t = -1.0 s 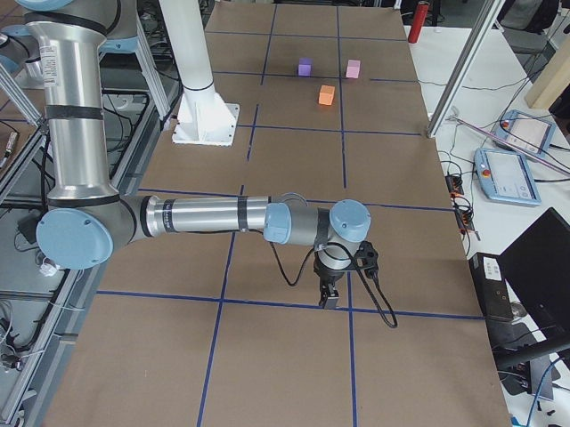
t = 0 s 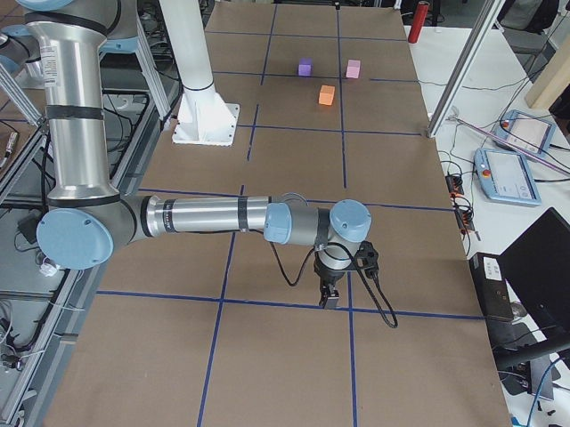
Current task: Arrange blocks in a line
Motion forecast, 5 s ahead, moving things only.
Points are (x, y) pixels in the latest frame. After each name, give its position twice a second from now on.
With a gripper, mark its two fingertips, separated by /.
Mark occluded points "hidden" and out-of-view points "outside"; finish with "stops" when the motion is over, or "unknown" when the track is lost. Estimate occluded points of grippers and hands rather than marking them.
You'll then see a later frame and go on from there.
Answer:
orange block: (327, 95) (327, 95) (327, 95) (327, 95) (327, 95) (328, 90) (331, 70) stops
right gripper: (338, 10)/(338, 5) (339, 50)/(339, 44) (338, 79)/(338, 73) (333, 86)/(333, 79) (329, 93)/(329, 86) (326, 94)/(326, 87) (330, 74)/(330, 67) (331, 66)/(332, 60) (331, 67)/(332, 61) (339, 43)/(339, 37) (346, 20)/(346, 15)

